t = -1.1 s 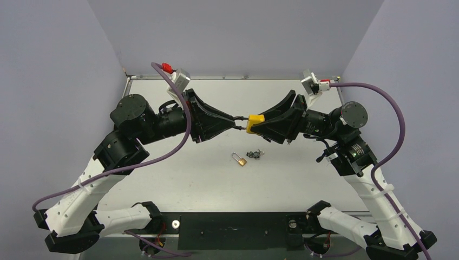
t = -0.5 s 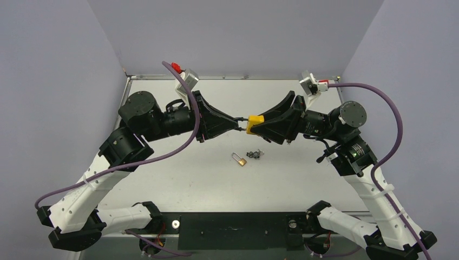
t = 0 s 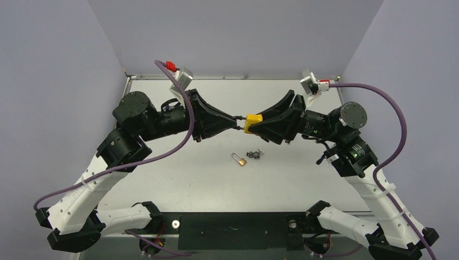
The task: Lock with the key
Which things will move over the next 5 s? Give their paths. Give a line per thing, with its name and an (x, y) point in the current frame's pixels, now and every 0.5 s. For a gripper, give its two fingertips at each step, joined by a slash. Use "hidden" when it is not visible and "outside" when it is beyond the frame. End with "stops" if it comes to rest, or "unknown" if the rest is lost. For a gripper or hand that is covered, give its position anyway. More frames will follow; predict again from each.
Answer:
yellow padlock: (250, 124) (248, 120) (247, 117) (249, 115) (252, 112) (248, 109) (240, 118) (235, 125) (235, 124) (235, 121) (224, 103)
silver keys on ring: hidden hidden hidden hidden hidden hidden (247, 129) (247, 130) (247, 129) (246, 128) (255, 120)
robot's left gripper: (239, 121)/(239, 122) (241, 119)/(241, 119) (240, 117)/(240, 117) (245, 117)/(245, 117) (249, 112)/(249, 112) (246, 108)/(246, 108) (233, 120)/(233, 120) (227, 122)/(227, 122) (227, 119)/(227, 119) (227, 117)/(227, 117) (215, 99)/(215, 99)
robot's right gripper: (247, 125)/(247, 121) (245, 121)/(245, 117) (242, 118)/(242, 113) (242, 117)/(243, 112) (244, 112)/(245, 107) (242, 109)/(244, 104) (243, 116)/(248, 108) (252, 122)/(251, 113) (246, 129)/(246, 123) (245, 127)/(245, 127) (257, 120)/(257, 120)

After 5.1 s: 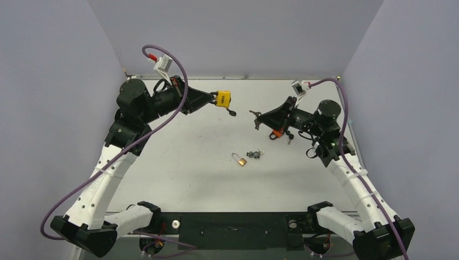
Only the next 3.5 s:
yellow padlock: (222, 99) (209, 116) (209, 124) (208, 129) stops
silver keys on ring: (257, 119) (231, 108) (219, 119) (219, 126) (223, 133) stops
robot's left gripper: (214, 96)/(214, 96) (203, 115)/(203, 115) (205, 124)/(205, 124) (203, 130)/(203, 130) (195, 137)/(199, 132) (201, 120)/(209, 117) (213, 117)/(224, 119) (209, 115)/(221, 116)
robot's right gripper: (257, 118)/(257, 118) (231, 104)/(231, 104) (220, 119)/(220, 119) (220, 127)/(220, 127) (217, 128)/(223, 128) (219, 114)/(235, 115) (248, 101)/(266, 103) (261, 104)/(279, 107)

